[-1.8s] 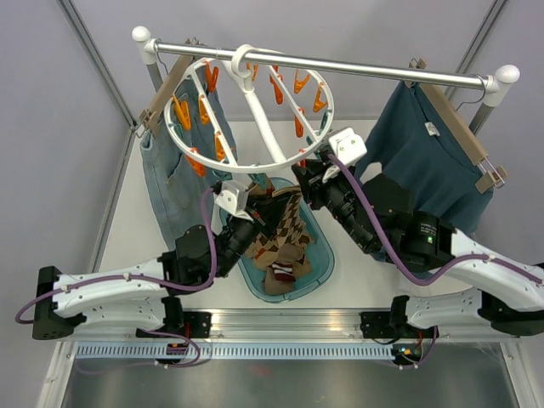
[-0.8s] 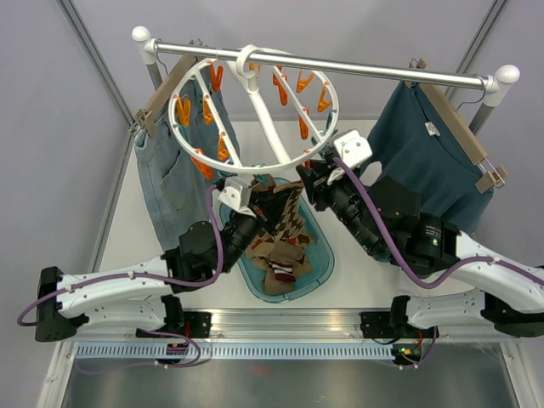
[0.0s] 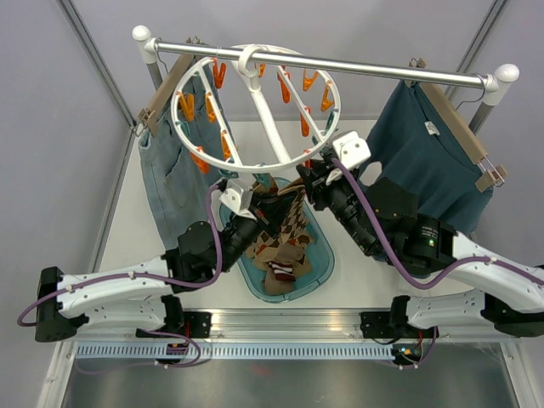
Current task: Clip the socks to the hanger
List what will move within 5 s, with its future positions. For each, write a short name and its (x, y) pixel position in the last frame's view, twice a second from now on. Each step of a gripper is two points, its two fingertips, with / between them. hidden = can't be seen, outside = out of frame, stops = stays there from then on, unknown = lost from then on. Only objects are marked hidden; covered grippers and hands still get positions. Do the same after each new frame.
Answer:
white round clip hanger: (256, 111) (256, 110) (256, 110) (254, 110) (255, 107) (256, 106) (257, 105) (259, 104) (260, 103) stops
brown checkered sock: (289, 215) (290, 213) (289, 212) (260, 211) (230, 210) (215, 206) (216, 204) (224, 206) (234, 209) (247, 209) (261, 208)
tan and red argyle sock: (262, 215) (260, 215) (259, 214) (242, 213) (213, 205) (197, 194) (196, 191) (202, 192) (209, 195) (218, 197) (226, 198)
brown sock with maroon striped cuff: (284, 255) (284, 255) (284, 255) (283, 251) (283, 250) (283, 250) (283, 250) (282, 248) (280, 246) stops
robot's left gripper: (295, 191)/(295, 191) (295, 190)/(295, 190) (295, 189)/(295, 189) (261, 183)/(261, 183) (221, 182)/(221, 182) (198, 177)/(198, 177) (200, 175)/(200, 175) (203, 176)/(203, 176) (216, 177)/(217, 177) (219, 181)/(231, 187) (266, 210)/(275, 229)
robot's right gripper: (299, 165)/(307, 160) (298, 164)/(306, 160) (296, 166)/(304, 161) (303, 185)/(328, 174) (301, 207)/(325, 197) (289, 247)/(306, 236) (274, 275)/(285, 264) (281, 273)/(283, 272) (285, 251)/(285, 251) (291, 232)/(291, 232) (299, 223)/(299, 223)

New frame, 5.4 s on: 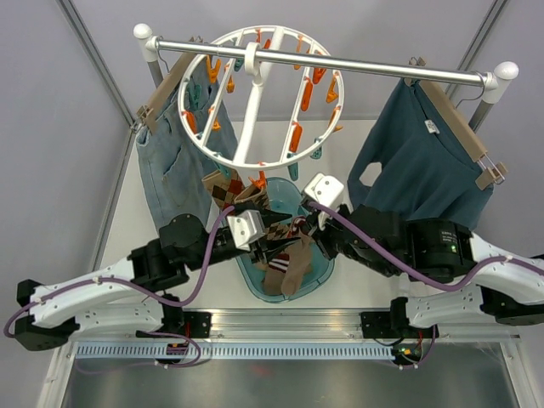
brown checkered sock: (260, 213) (257, 213) (248, 215) (249, 216) (246, 216) (244, 215) (234, 210) (230, 209) (228, 209) (232, 209) (235, 207)
tan and red argyle sock: (227, 200) (224, 196) (222, 197) (220, 196) (219, 197) (219, 197) (216, 196) (213, 192) (209, 189) stops
brown sock with maroon striped cuff: (296, 253) (286, 252) (286, 257) (285, 251) (278, 241) (268, 232) (259, 224) (262, 228) (271, 236) (277, 229) (278, 221)
robot's left gripper: (292, 216)/(300, 236) (302, 220)/(308, 238) (304, 226)/(306, 233) (305, 226)/(305, 226) (294, 207)/(294, 207) (274, 196)/(274, 196) (262, 189)/(262, 189) (260, 189)/(260, 189) (284, 206)/(284, 206) (286, 194)/(286, 194) (286, 182)/(286, 182)
robot's right gripper: (302, 224)/(302, 224) (299, 225)/(299, 225) (299, 225)/(299, 225) (299, 221)/(309, 209) (320, 191)/(348, 174) (309, 168)/(335, 150) (295, 167)/(315, 149) (295, 160)/(300, 155) (289, 163)/(294, 158) stops

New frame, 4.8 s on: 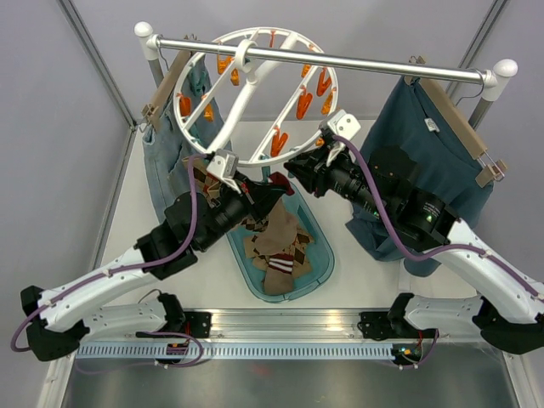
brown checkered sock: (234, 208) (235, 206) (236, 206) (236, 208) (235, 207) (234, 206) (219, 204) (225, 206) (231, 207) (233, 208) (235, 211)
brown sock with maroon striped cuff: (277, 222) (280, 220) (282, 219) (285, 218) (285, 217) (285, 216) (281, 212) stops
robot's left gripper: (284, 186)/(284, 186) (286, 181)/(286, 181) (290, 181)/(290, 181) (292, 180)/(292, 180) (294, 180)/(294, 180) (294, 180)/(296, 181) (280, 181)/(294, 189) (261, 192)/(275, 201) (253, 195)/(266, 205) (251, 197)/(265, 208) (254, 200)/(267, 211)
robot's right gripper: (287, 162)/(292, 157) (287, 161)/(292, 156) (287, 160)/(292, 155) (286, 160)/(291, 155) (286, 158)/(291, 153) (281, 163)/(297, 149) (295, 174)/(322, 152) (302, 216)/(317, 208) (286, 258)/(299, 248) (281, 270)/(292, 261) (285, 255)/(286, 254)

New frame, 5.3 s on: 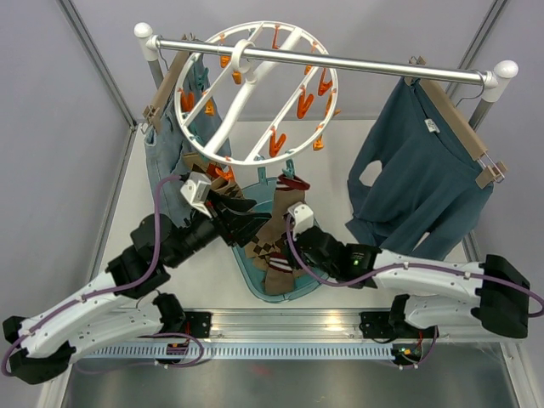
brown checkered sock: (236, 212) (234, 211) (234, 211) (235, 212) (230, 211) (230, 212) (233, 212) (234, 212) (230, 209) (218, 206) (213, 202)
brown sock with maroon striped cuff: (282, 212) (279, 207) (284, 207) (286, 208) (286, 208) (286, 208) (286, 208) (286, 207) (285, 208) (272, 215) (273, 216)
brown sock with maroon striped cuff: (279, 275) (279, 275) (278, 272) (288, 256) (298, 249) (302, 244) (302, 241) (300, 240) (296, 240) (284, 238) (268, 226)
robot's left gripper: (256, 201)/(270, 213) (259, 202)/(271, 214) (260, 203)/(273, 215) (264, 203)/(277, 216) (277, 207)/(289, 219) (287, 215)/(299, 227) (297, 217)/(304, 227) (303, 221)/(305, 223) (304, 220)/(304, 220) (292, 214)/(292, 214) (269, 199)/(269, 199)
robot's right gripper: (282, 251)/(289, 246) (283, 265)/(289, 261) (284, 259)/(284, 259) (292, 241)/(292, 241) (309, 238)/(309, 238) (312, 228)/(312, 228) (312, 225)/(312, 225) (312, 223)/(312, 223) (319, 212)/(335, 203) (308, 179)/(332, 169) (297, 182)/(318, 162)

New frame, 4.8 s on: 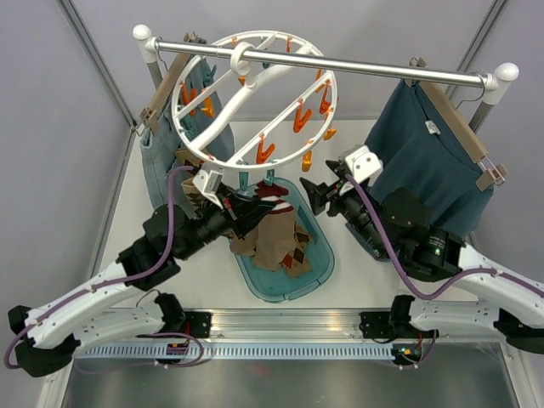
brown checkered sock: (209, 205) (217, 200) (206, 197) (202, 193) (202, 192) (202, 192) (200, 191) (202, 192) (209, 192) (205, 195) (201, 194)
tan and red argyle sock: (194, 182) (201, 181) (195, 176) (192, 169) stops
brown sock with maroon striped cuff: (260, 220) (286, 211) (272, 216) (263, 212) (261, 215) (262, 215) (256, 217) (259, 218) (262, 218) (261, 218) (255, 218)
brown sock with maroon striped cuff: (275, 235) (261, 217) (234, 203) (218, 194) (217, 191) (215, 190) (213, 190) (222, 201) (224, 241) (277, 238) (285, 223)
robot's left gripper: (274, 202)/(274, 202) (260, 192)/(260, 192) (231, 173)/(231, 173) (209, 163)/(209, 163) (205, 161)/(205, 161) (205, 159)/(205, 159) (202, 159)/(202, 159) (216, 170)/(216, 170) (219, 216)/(219, 216) (279, 219)/(279, 219) (287, 201)/(287, 201)
robot's right gripper: (301, 177)/(325, 161) (297, 182)/(318, 160) (307, 184)/(328, 161) (294, 188)/(312, 164) (290, 175)/(307, 152) (287, 168)/(300, 146) (282, 165)/(287, 156) (282, 165)/(287, 156) (284, 166)/(288, 159) (282, 170)/(286, 162) (278, 171)/(283, 164)

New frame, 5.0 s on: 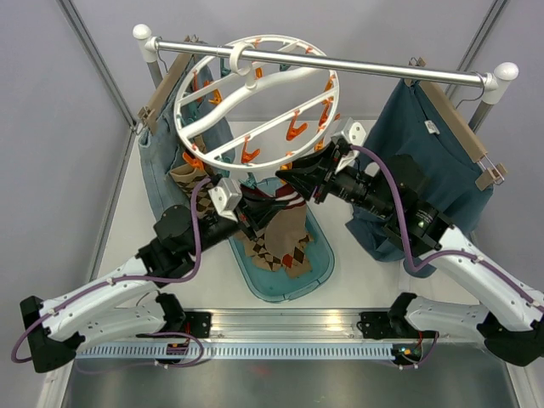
brown sock with maroon striped cuff: (286, 222) (286, 217) (278, 212) (281, 213) stops
robot's left gripper: (287, 200)/(287, 200) (285, 190)/(285, 190) (281, 186)/(281, 186) (284, 187)/(284, 187) stops
robot's right gripper: (278, 171)/(282, 164) (275, 172)/(280, 165) (276, 172)/(281, 165) (277, 173)/(281, 165) (276, 174)/(281, 166) (274, 174)/(279, 166) (273, 174)/(278, 166) (273, 174)/(278, 166) (272, 174)/(277, 166) (273, 173)/(277, 166) (267, 183)/(282, 160)

